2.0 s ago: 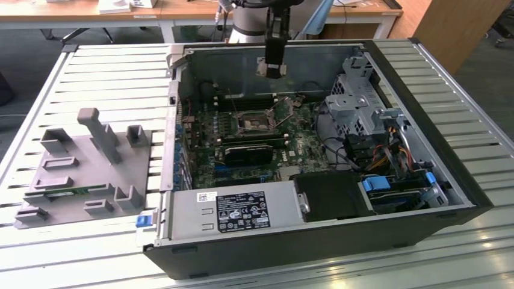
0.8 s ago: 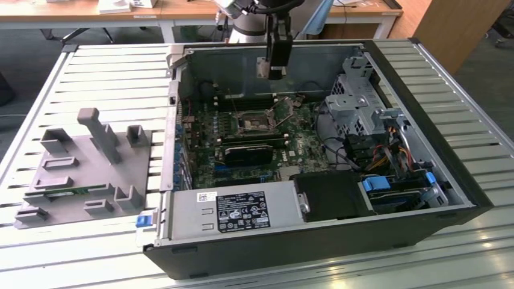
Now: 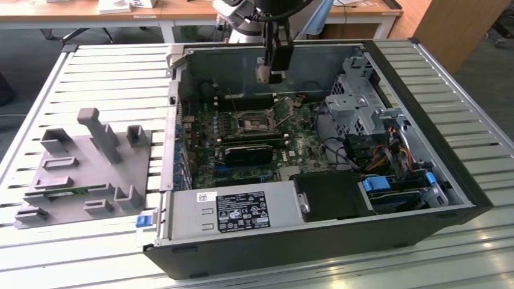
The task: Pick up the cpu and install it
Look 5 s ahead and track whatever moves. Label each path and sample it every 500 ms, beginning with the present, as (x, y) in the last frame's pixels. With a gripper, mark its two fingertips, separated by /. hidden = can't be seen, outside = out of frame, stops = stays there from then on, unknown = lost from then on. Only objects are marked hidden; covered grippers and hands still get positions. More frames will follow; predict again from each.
square silver CPU: (270, 73) (269, 76) (268, 78) (268, 80) (268, 81) (266, 84) (265, 86) (265, 89) (264, 92) (264, 95) (264, 97)
gripper: (273, 93)/(269, 77) (273, 96)/(268, 80) (273, 98)/(268, 83) (273, 99)/(268, 84) (272, 100)/(268, 85) (271, 102)/(266, 87) (270, 105)/(265, 89) (269, 108)/(265, 93) (269, 111)/(264, 95) stops

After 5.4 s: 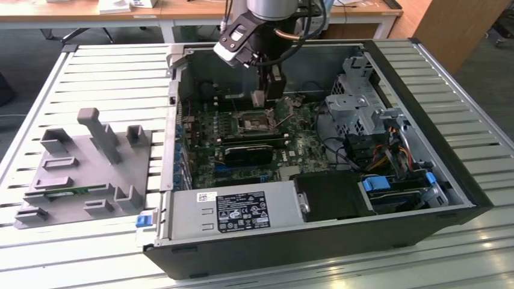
square silver CPU: (263, 98) (263, 100) (263, 102) (262, 104) (261, 107) (261, 109) (260, 111) (260, 112) (259, 114) stops
gripper: (268, 115)/(264, 100) (267, 117)/(263, 102) (266, 120)/(262, 105) (265, 122)/(261, 107) (265, 123)/(261, 108) (264, 125)/(260, 110) (263, 128)/(259, 113) (263, 129)/(259, 114) stops

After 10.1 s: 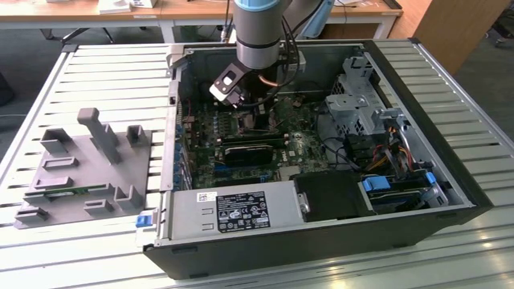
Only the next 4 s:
gripper: (258, 136)/(255, 122) (258, 137)/(254, 121) (258, 137)/(254, 120) (258, 135)/(254, 119) (258, 133)/(255, 119) (257, 129)/(256, 123) stops

